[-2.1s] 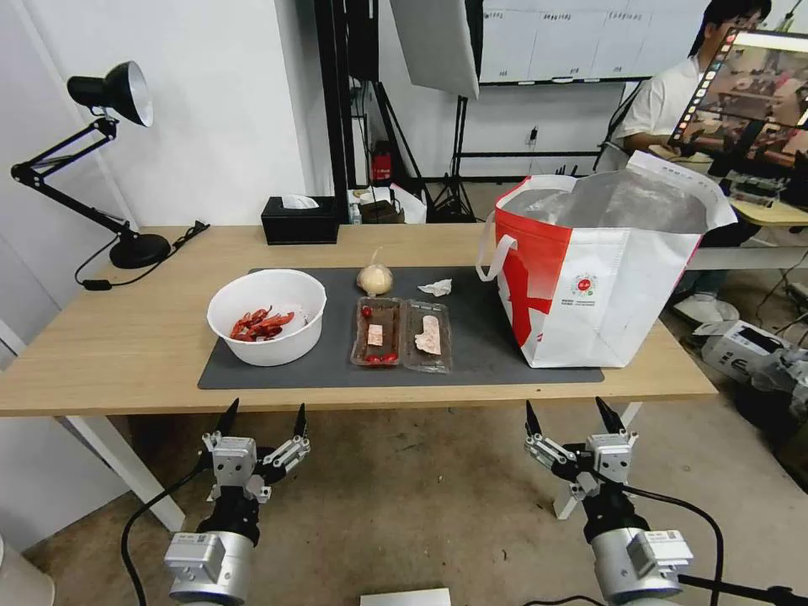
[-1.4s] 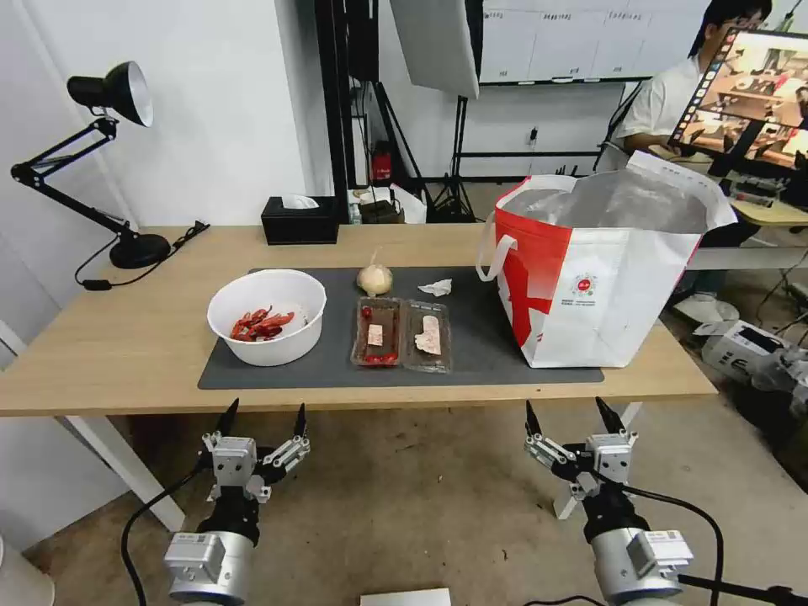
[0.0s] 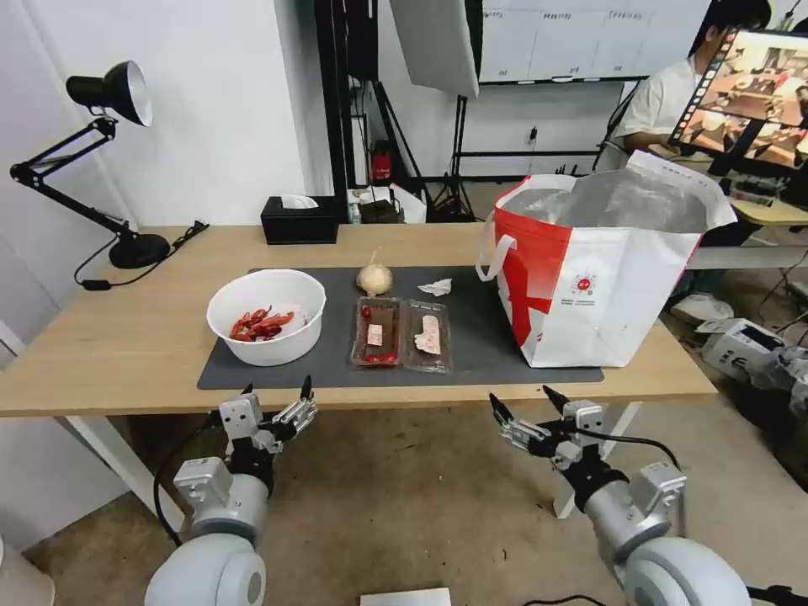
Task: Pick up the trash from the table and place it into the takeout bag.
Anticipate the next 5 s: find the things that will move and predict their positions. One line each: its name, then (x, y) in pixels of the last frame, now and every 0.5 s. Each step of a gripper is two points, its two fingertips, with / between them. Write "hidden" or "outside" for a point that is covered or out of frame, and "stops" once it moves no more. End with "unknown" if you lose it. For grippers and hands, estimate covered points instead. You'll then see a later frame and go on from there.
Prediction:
clear plastic clamshell box: (401, 335) (401, 335) (401, 335) (401, 335) (401, 334) (401, 333) (401, 333) (402, 332) (403, 330) (395, 329) (385, 328)
robot's left gripper: (249, 388)/(309, 378) (259, 386)/(318, 377) (255, 388)/(314, 379) (250, 392)/(308, 382) (245, 392)/(304, 382) (242, 396)/(301, 385) (237, 401)/(296, 389) (239, 402)/(298, 390) (237, 404)/(296, 391) (230, 403)/(291, 389) (230, 401)/(291, 388)
robot's right gripper: (544, 388)/(491, 395) (507, 364)/(498, 328) (443, 376)/(437, 334) (420, 377)/(412, 334) (416, 372)/(407, 329) (412, 375)/(401, 332) (407, 375)/(395, 332) (410, 370)/(398, 328) (419, 362)/(403, 322) (431, 341)/(410, 303) (394, 316)/(364, 285)

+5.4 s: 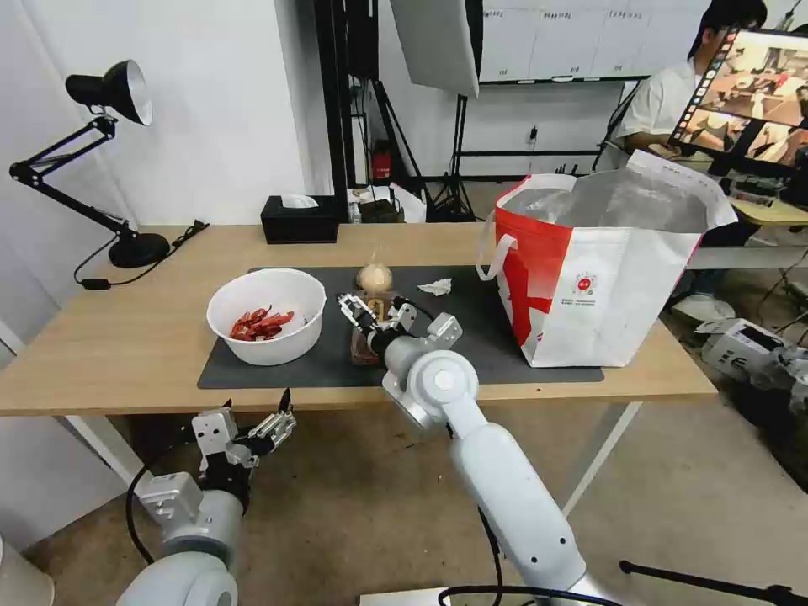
robot's left gripper: (228, 404)/(288, 390) (228, 398)/(289, 385) (237, 392)/(297, 381) (267, 384)/(322, 376) (291, 348)/(338, 348) (327, 345)/(364, 334) (330, 358)/(366, 340) (344, 362)/(376, 339) (350, 353)/(382, 329) (362, 348)/(378, 336) (370, 340)/(370, 340)
robot's right gripper: (364, 332)/(336, 296) (377, 298)/(336, 290) (388, 286)/(364, 302) (378, 294)/(372, 298) (379, 301)/(378, 301) (382, 303)/(382, 303) stops

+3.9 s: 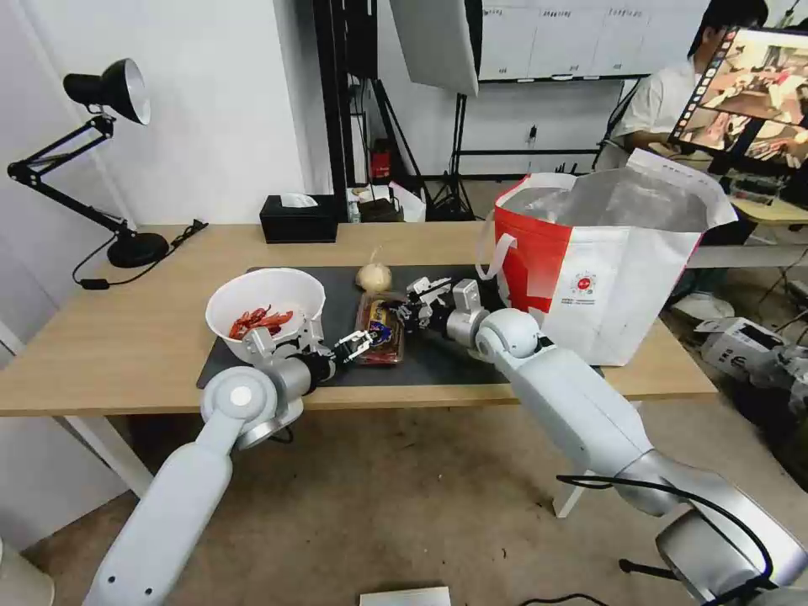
clear plastic clamshell box: (380, 328) (381, 327) (382, 326) (381, 311) (388, 242) (446, 158) (535, 133) (575, 148) (581, 159) hidden hidden
robot's left gripper: (350, 354)/(381, 330) (360, 350)/(379, 336) (368, 340)/(371, 338) (371, 325)/(371, 325) (369, 269)/(369, 269) (425, 179)/(425, 179) (521, 144)/(521, 144) (553, 178)/(554, 179) (553, 178)/(557, 180) (542, 170)/(576, 187) (453, 178)/(507, 200)
robot's right gripper: (384, 304)/(384, 304) (385, 303)/(385, 303) (385, 303)/(385, 303) (391, 275)/(391, 276) (472, 296)/(461, 300) (525, 378)/(485, 390) (520, 408)/(469, 422) (517, 410)/(466, 424) (517, 408)/(466, 423) (518, 409)/(467, 423) (528, 404)/(475, 417)

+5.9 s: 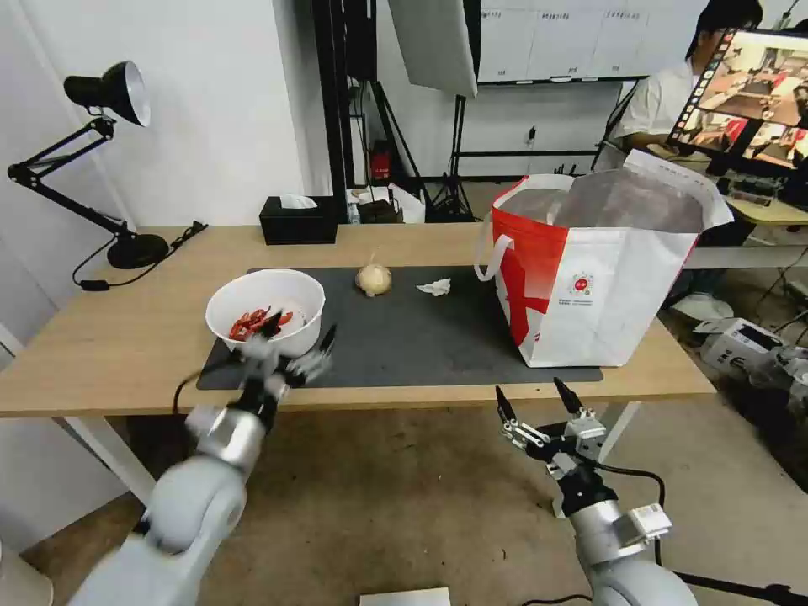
robot's left gripper: (280, 313)/(335, 326) (235, 382)/(292, 391) (242, 391)/(298, 398) (239, 394)/(295, 401) (242, 388)/(297, 395) (244, 384)/(299, 391) (242, 385)/(297, 393) (247, 387)/(302, 394) stops
robot's right gripper: (555, 380)/(498, 389) (560, 406)/(505, 413) (556, 415)/(502, 422) (554, 413)/(500, 421) (522, 370)/(469, 386) (458, 307)/(410, 323) (446, 277)/(399, 282) (466, 259)/(420, 257) (475, 262)/(431, 261) (468, 275)/(426, 278) (465, 272)/(424, 279)

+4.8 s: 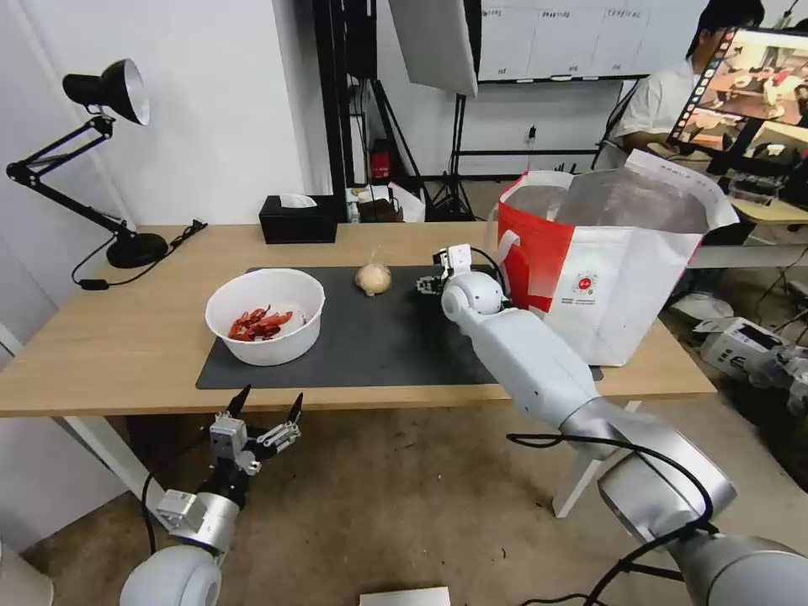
crumpled white tissue: (436, 287) hidden hidden hidden hidden hidden hidden (450, 227) (483, 205) (546, 166) (598, 151)
robot's right gripper: (465, 273)/(424, 279) (461, 276)/(421, 283) (456, 282)/(416, 288) (454, 286)/(418, 291) (443, 290)/(427, 292) (439, 277)/(439, 277) (440, 245)/(440, 245) (444, 220)/(443, 220) (464, 215)/(463, 215) (560, 130)/(559, 130) (597, 147)/(596, 147)

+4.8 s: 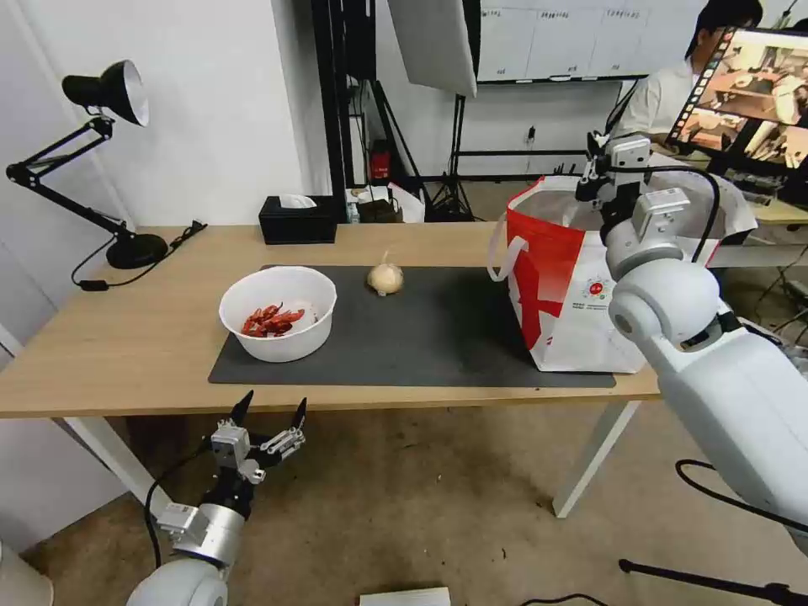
crumpled white tissue: (597, 138) (598, 165) hidden hidden hidden hidden hidden hidden hidden hidden hidden
robot's right gripper: (594, 136)/(594, 136) (594, 169)/(589, 169) (608, 172)/(569, 177) (610, 176)/(546, 181) (598, 183)/(535, 186) (561, 240)/(499, 245) (545, 352)/(487, 359) (543, 388)/(487, 393) (538, 392)/(482, 396) (517, 370)/(464, 377) (465, 295)/(417, 305)

